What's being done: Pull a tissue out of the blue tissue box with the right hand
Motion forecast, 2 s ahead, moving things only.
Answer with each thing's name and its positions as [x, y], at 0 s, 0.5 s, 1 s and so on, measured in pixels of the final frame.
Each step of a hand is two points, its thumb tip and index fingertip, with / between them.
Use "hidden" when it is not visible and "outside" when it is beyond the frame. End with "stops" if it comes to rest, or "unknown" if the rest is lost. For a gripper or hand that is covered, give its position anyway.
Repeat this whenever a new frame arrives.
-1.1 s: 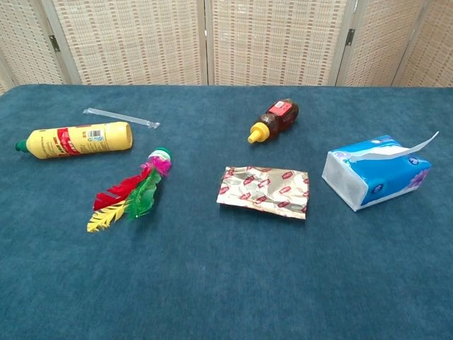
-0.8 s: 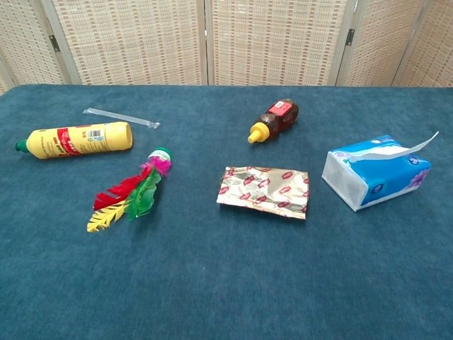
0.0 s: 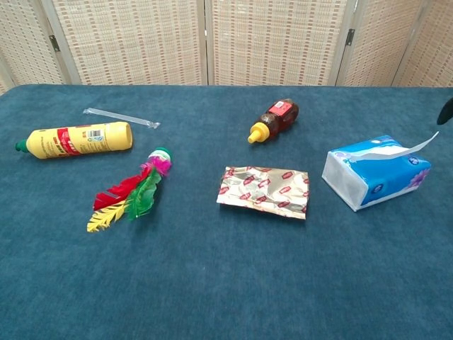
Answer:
white tissue: [388, 152] [388, 152] [391, 147] [406, 112] [423, 179]
right robot hand: [452, 163]/[439, 123] [416, 162]/[413, 146] [413, 144]/[416, 137] outside outside

